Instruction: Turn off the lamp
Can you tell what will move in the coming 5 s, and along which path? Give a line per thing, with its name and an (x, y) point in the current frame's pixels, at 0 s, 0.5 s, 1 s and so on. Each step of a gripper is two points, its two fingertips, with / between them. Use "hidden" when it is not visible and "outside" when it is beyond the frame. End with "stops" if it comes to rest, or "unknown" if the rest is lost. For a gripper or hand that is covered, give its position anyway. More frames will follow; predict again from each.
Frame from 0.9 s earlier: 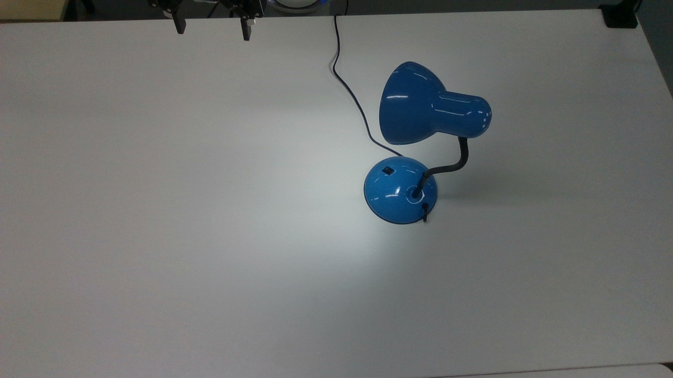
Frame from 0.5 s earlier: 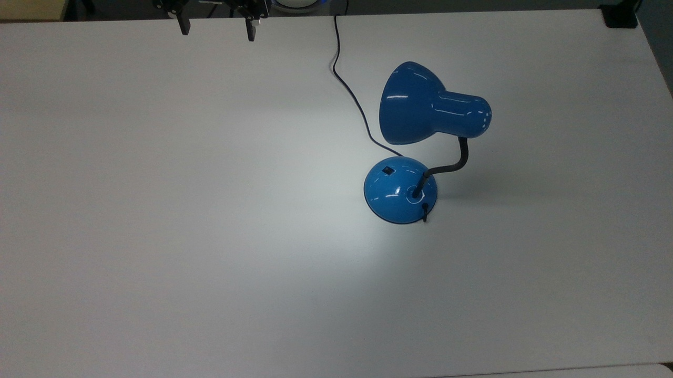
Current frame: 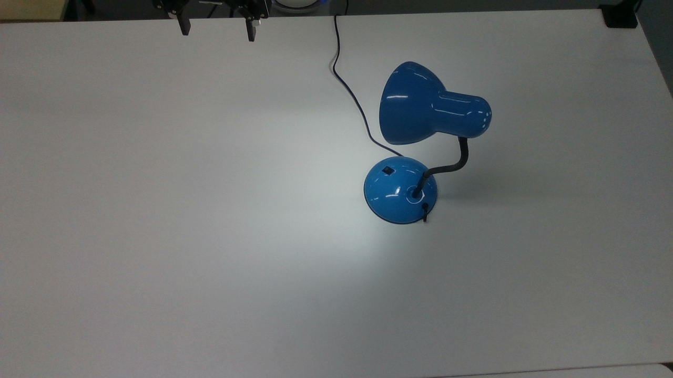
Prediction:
robot gripper: (185, 35)/(251, 41) (204, 46)/(264, 29) (271, 70)/(312, 54) (342, 111)/(357, 98) (370, 148)/(376, 141) (380, 167)/(386, 163) (385, 172)/(390, 169) (386, 172)/(391, 169) (386, 172)/(391, 169) (379, 165)/(384, 163) (336, 124)/(349, 121)

